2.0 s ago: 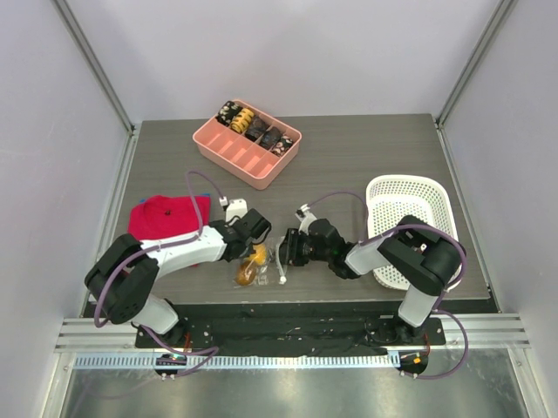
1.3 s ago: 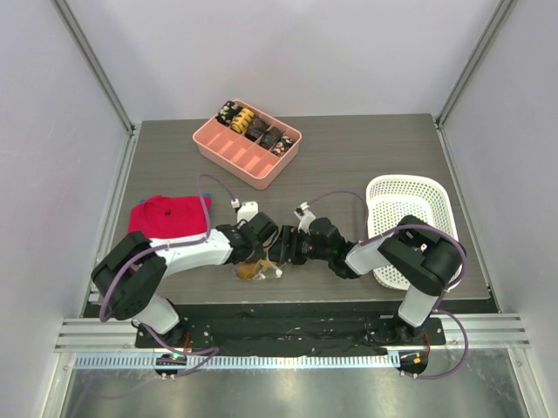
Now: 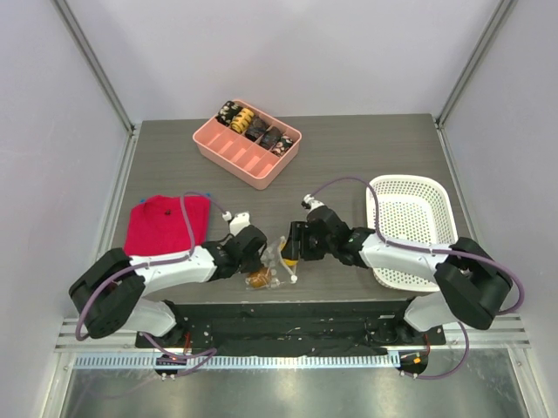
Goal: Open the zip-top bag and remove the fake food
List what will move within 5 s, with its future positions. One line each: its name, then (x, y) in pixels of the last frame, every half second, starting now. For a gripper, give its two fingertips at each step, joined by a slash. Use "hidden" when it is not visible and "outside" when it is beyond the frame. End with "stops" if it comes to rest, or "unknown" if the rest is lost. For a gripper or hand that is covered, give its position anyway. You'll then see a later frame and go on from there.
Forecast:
clear dotted zip-top bag: (271, 265) (275, 265) (275, 265) (274, 264) (273, 264) (273, 263) (273, 262) (271, 263) (271, 269) (272, 274) (270, 276)
yellow-orange fake fruit: (290, 255) hidden hidden hidden (422, 202) stops
brown oval fake food: (259, 277) (262, 277) (263, 278) (263, 278) (264, 278) (266, 278) (267, 278) (265, 279) (266, 282) (268, 285) (265, 289)
robot's left gripper: (258, 261)/(258, 261) (256, 256)/(256, 256) (251, 250)/(256, 249) (246, 268)/(250, 267) (245, 276)/(249, 275) (250, 274)/(253, 273) (251, 281)/(255, 280) (251, 278)/(255, 277) (252, 289)/(253, 289) (254, 286)/(256, 286) (257, 279)/(258, 279)
robot's right gripper: (283, 255)/(297, 254) (331, 215)/(349, 217) (398, 222)/(423, 239) (351, 218)/(382, 226) (308, 254)/(318, 254) (302, 259)/(303, 259) (294, 254)/(295, 253) (286, 248)/(286, 247) (283, 262)/(283, 262) (276, 269)/(281, 268) (269, 277)/(276, 276)

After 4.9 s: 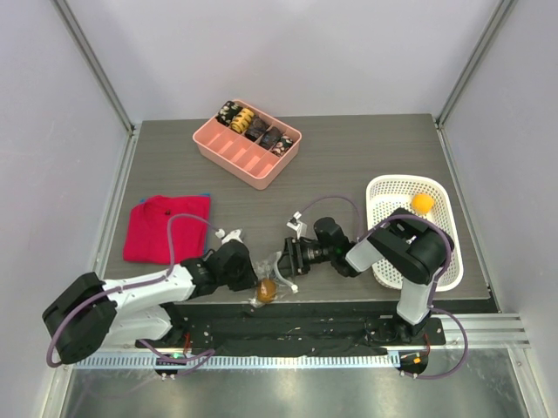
clear dotted zip-top bag: (271, 277) (264, 274) (260, 270) (266, 268) (270, 268) (268, 269) (267, 268) (265, 265) (263, 264) (261, 264) (266, 260)
brown oval fake food: (266, 290) (260, 286) (258, 278) (268, 276) (274, 275) (271, 275) (269, 273) (266, 267) (266, 260) (273, 259) (299, 247)
robot's left gripper: (258, 282)/(259, 282) (248, 272)/(251, 271) (246, 290)/(247, 289) (256, 282)/(257, 282) (266, 271)/(266, 271) (259, 272)/(264, 272) (267, 283)/(269, 283) (264, 277)/(265, 276) (257, 271)/(259, 270) (253, 262)/(254, 262) (263, 254)/(263, 254)
robot's right gripper: (269, 277)/(276, 276) (266, 270)/(275, 269) (262, 257)/(272, 258) (264, 261)/(273, 262) (262, 262)/(271, 263) (260, 262)/(271, 262) (260, 261)/(272, 262) (265, 265)/(274, 265) (262, 260)/(273, 260) (261, 260)/(272, 259) (280, 253)/(293, 253)

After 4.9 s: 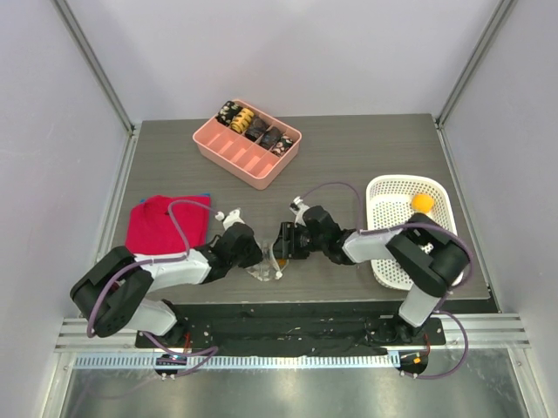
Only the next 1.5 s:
brown oval fake food: (281, 257) (346, 232) (394, 234) hidden
robot's left gripper: (264, 254)/(264, 254) (263, 256)/(268, 254) (241, 250)/(258, 248) (234, 246)/(257, 244)
robot's right gripper: (269, 255)/(280, 255) (373, 208)/(390, 215) (396, 224)/(422, 239) (355, 214)/(386, 224)

